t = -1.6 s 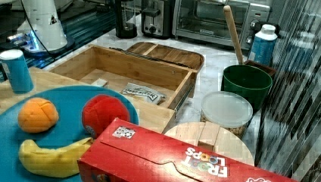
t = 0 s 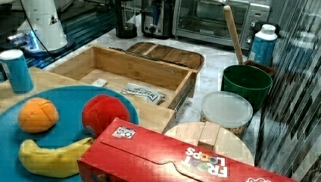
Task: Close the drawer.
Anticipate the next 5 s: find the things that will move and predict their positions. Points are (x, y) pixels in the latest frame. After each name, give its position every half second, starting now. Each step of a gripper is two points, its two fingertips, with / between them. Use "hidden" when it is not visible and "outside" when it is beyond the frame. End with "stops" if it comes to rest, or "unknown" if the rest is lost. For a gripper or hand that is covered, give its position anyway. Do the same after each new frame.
wooden drawer with black handle: (124, 85) (124, 85) (124, 86) (123, 86) (122, 87) (111, 98) (99, 110) (89, 119) hidden hidden hidden
black robot gripper: (154, 25)/(157, 25) (160, 32)/(163, 32) (161, 40)/(164, 40) (155, 50)/(158, 51) (150, 60)/(153, 61) (140, 70)/(143, 70) (131, 79)/(134, 80) (122, 87)/(125, 88) (119, 90)/(122, 90) (115, 92)/(119, 93) (114, 93)/(118, 94)

